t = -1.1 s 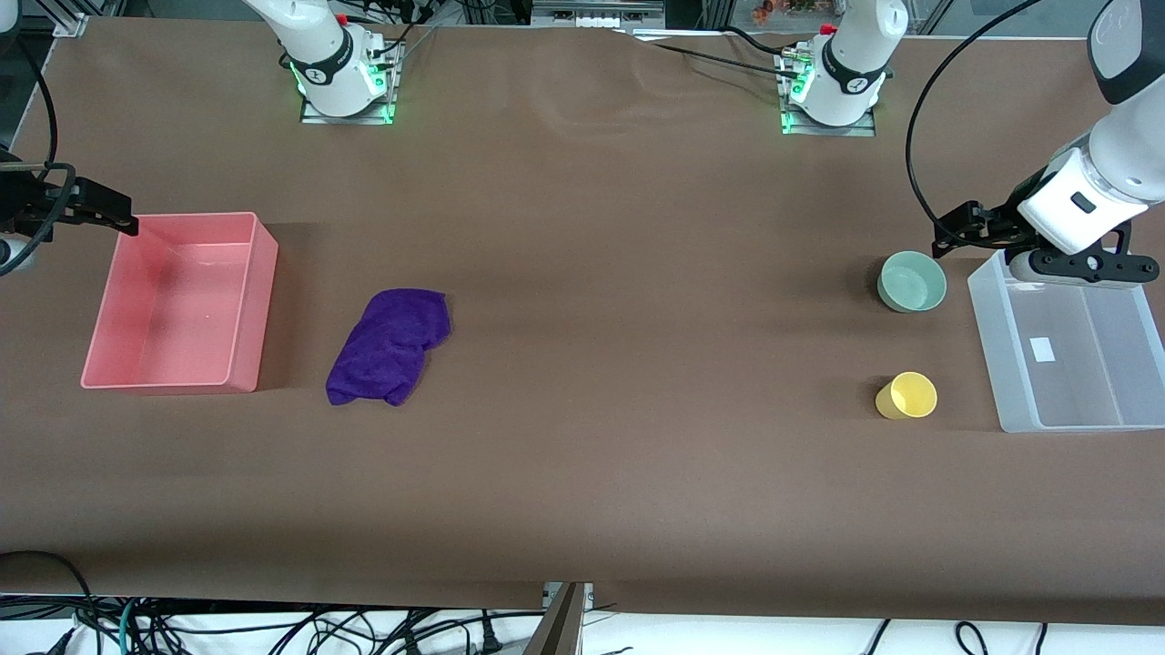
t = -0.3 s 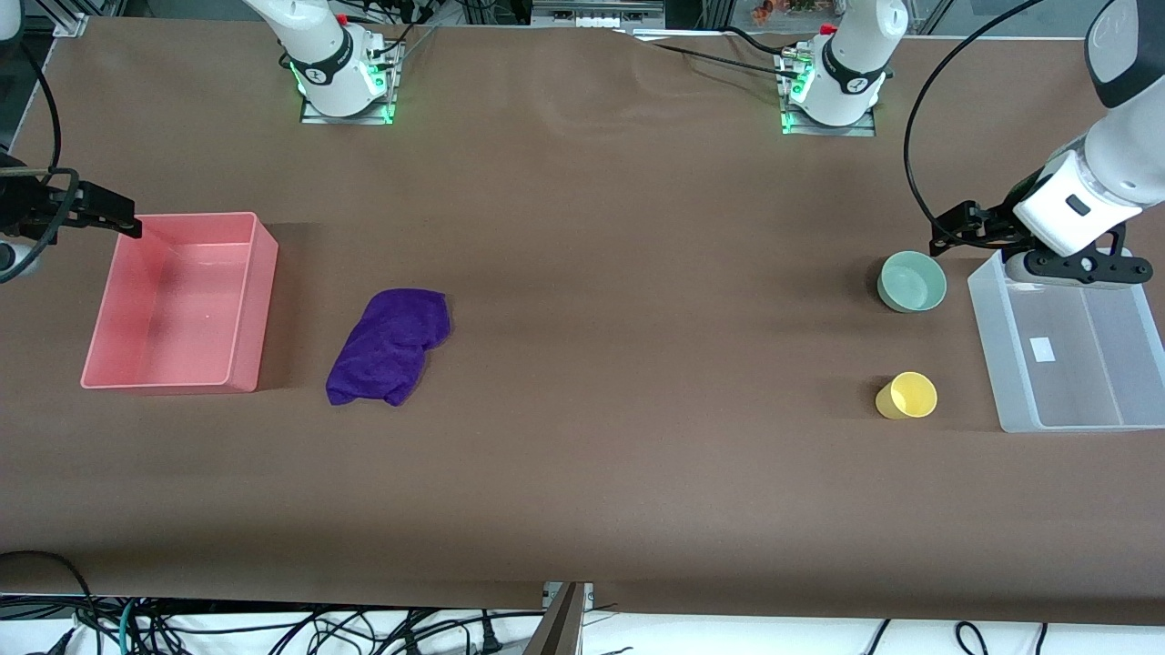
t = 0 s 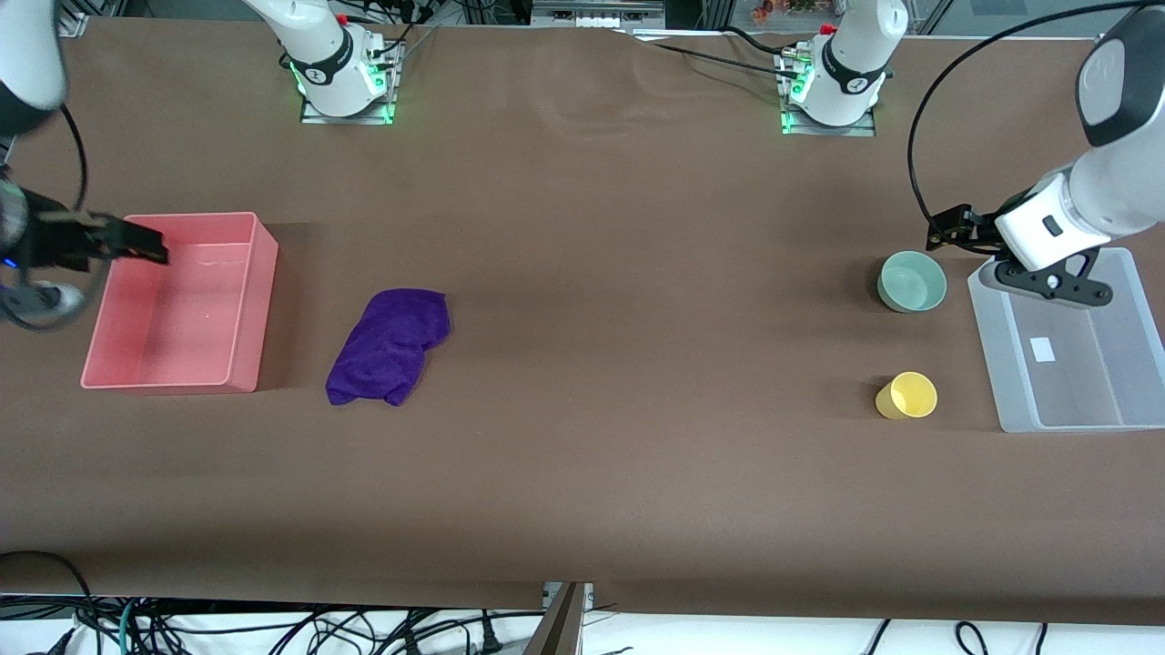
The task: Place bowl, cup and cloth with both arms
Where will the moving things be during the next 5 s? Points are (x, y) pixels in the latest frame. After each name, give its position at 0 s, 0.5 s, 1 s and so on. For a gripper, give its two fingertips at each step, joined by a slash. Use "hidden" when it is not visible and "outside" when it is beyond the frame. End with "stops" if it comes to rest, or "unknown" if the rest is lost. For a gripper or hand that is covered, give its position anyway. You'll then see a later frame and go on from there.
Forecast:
green bowl: (912, 282) (912, 282) (912, 282) (912, 282) (902, 291) (973, 284) (1064, 302) (1059, 326) (1054, 331) (1052, 333) hidden
purple cloth: (388, 346) (388, 346) (388, 346) (388, 346) (389, 346) (349, 336) (207, 286) (150, 267) (192, 287) (209, 295) (209, 295)
robot's left gripper: (932, 244)/(993, 259) (938, 261)/(985, 297) (920, 281)/(953, 320) (900, 296)/(922, 326) (914, 318)/(916, 321) (986, 312)/(987, 314) (1096, 335)/(1098, 337) (1071, 354)/(1074, 358) (1091, 344)/(1122, 378) (993, 362)/(1037, 402) (919, 400)/(941, 418)
robot's right gripper: (90, 264)/(162, 257) (224, 333)/(283, 328) (325, 334)/(374, 335) (356, 343)/(402, 345) (381, 349)/(396, 349) (351, 345)/(354, 345) (171, 284)/(175, 283) (136, 271)/(139, 270) (154, 284)/(175, 278) (69, 274)/(134, 250) (89, 243)/(161, 218)

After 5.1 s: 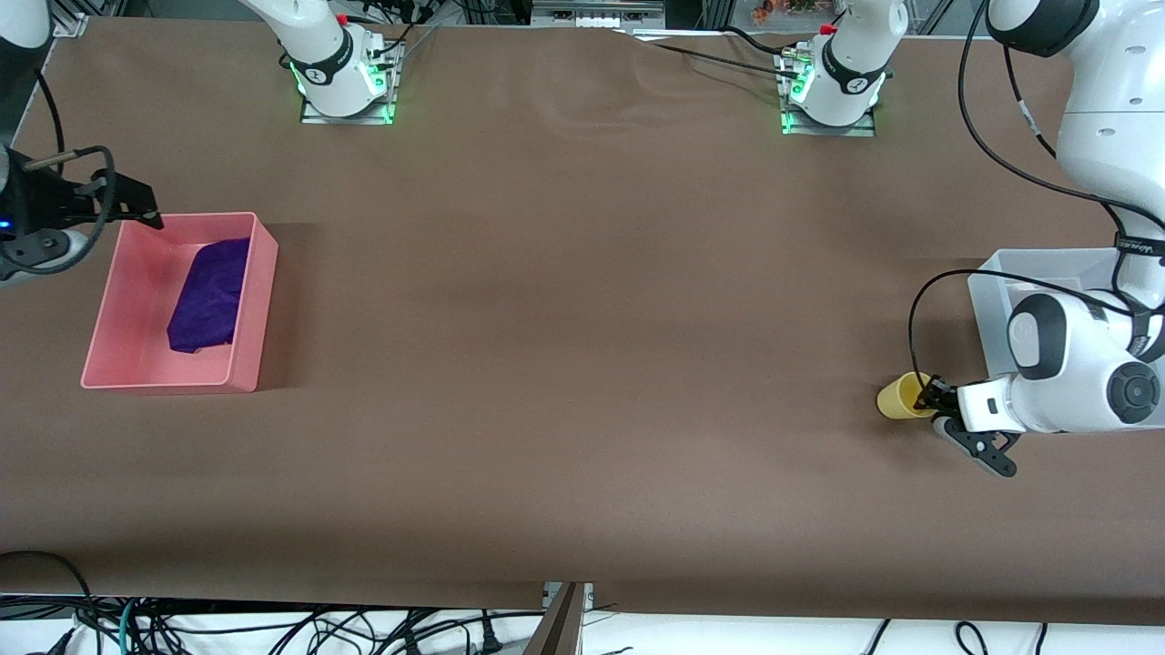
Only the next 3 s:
yellow cup: (906, 395) (932, 386) (1062, 345) (1065, 341) (1063, 339) (1067, 338) hidden
robot's left gripper: (916, 403)/(934, 417) (941, 399)/(942, 400) (1080, 361)/(1081, 363) (1095, 357)/(1097, 358) (1088, 349)/(1116, 372) (1051, 320)/(1103, 358) (938, 320)/(992, 346)
robot's right gripper: (81, 247)/(155, 222) (52, 245)/(131, 222) (67, 238)/(144, 224) stops

